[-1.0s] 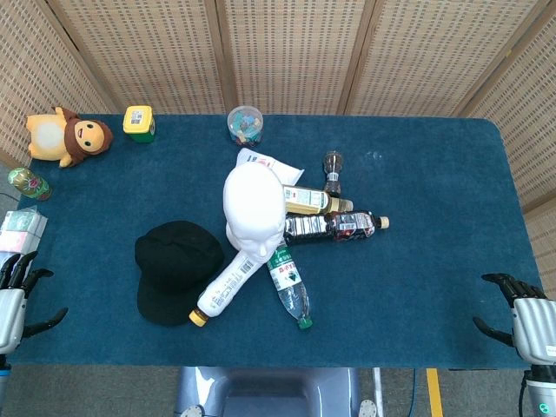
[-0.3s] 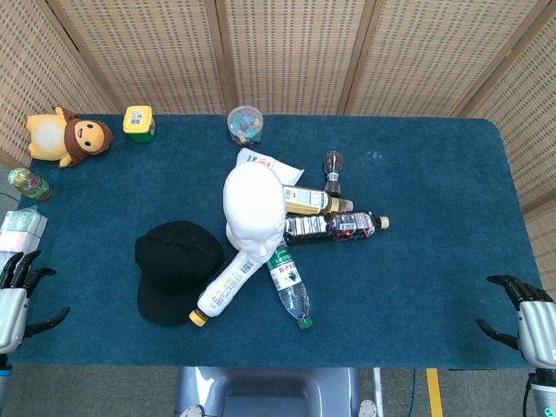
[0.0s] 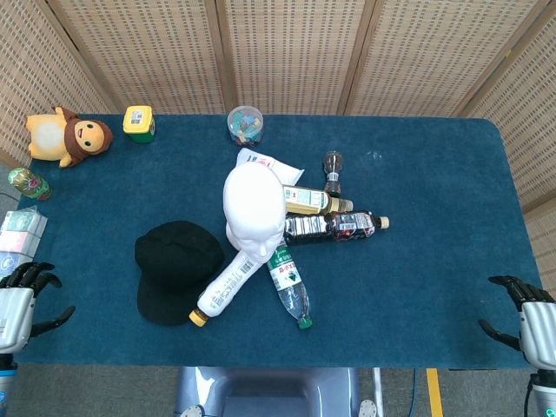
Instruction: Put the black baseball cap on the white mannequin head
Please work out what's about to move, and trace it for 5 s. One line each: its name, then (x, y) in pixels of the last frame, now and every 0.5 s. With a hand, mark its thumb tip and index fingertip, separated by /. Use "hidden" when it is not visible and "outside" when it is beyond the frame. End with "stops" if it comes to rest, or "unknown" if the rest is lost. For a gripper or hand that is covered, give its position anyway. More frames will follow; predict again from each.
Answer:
black baseball cap: (177, 270) (177, 270) (177, 270) (177, 270) (177, 270) (177, 267) (178, 254) (181, 228) (185, 204) (180, 193) (169, 184)
left robot hand: (75, 307)/(61, 285) (112, 319)/(101, 296) (147, 325)/(140, 299) (166, 330)/(161, 303) (172, 328)/(166, 303) (172, 324)/(168, 297) (172, 309)/(165, 279) (173, 276)/(165, 248) (175, 241)/(168, 215) (170, 221)/(165, 193) (158, 204)/(154, 174)
right robot hand: (480, 321)/(488, 279) (485, 321)/(495, 280) (490, 324)/(502, 283) (497, 326)/(509, 285) (500, 327)/(513, 286) (503, 328)/(516, 288) (504, 328)/(519, 288) (508, 328)/(524, 288) stops

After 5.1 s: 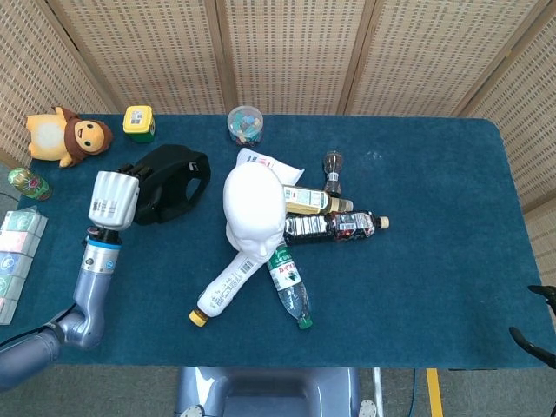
black baseball cap: (168, 183) (200, 148) (240, 158) (256, 184) (253, 196) (251, 198) stops
left robot hand: (156, 202)/(152, 171) (182, 187)/(189, 152) (233, 200)/(244, 181) (253, 231)/(265, 216) (251, 241)/(263, 226) (246, 238)/(261, 215) (235, 236)/(257, 203) (213, 239)/(242, 200) (174, 248)/(192, 199) (119, 256)/(115, 200) (63, 291)/(48, 249)
right robot hand: (510, 328)/(527, 288) (510, 328)/(528, 287) (513, 329)/(532, 289) (514, 329)/(533, 289) (514, 330)/(533, 290) (514, 330)/(533, 290) (513, 329)/(533, 289) (512, 329)/(531, 289) (506, 325)/(523, 285) (495, 319)/(508, 278) (487, 316)/(497, 275)

